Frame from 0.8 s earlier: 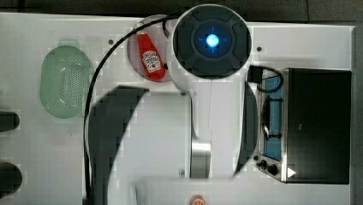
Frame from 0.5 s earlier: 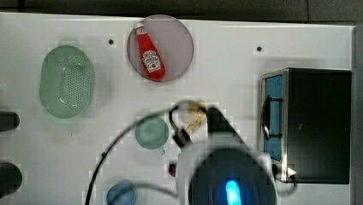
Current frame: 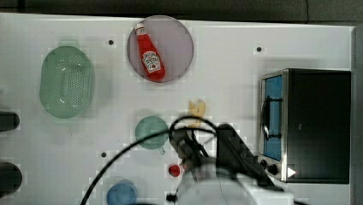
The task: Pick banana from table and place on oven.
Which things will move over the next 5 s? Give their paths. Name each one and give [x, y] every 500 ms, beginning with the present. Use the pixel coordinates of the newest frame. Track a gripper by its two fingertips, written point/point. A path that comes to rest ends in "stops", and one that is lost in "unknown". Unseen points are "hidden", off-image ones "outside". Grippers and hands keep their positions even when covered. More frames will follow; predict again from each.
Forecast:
peeled yellow banana: [196, 116] [196, 116] [196, 116] [196, 116] [196, 116] [198, 114] [204, 107] [218, 95] [267, 91] [302, 108] [319, 120]
gripper: [216, 178]/[190, 140] [207, 136]/[188, 109] [206, 133]/[192, 111] [204, 129]/[191, 109] [200, 132]/[191, 119] [200, 122]/[195, 114] [201, 122]/[194, 112] [213, 113]/[203, 99] [272, 109]/[263, 96] [335, 130]/[326, 119] [339, 135]/[331, 124]

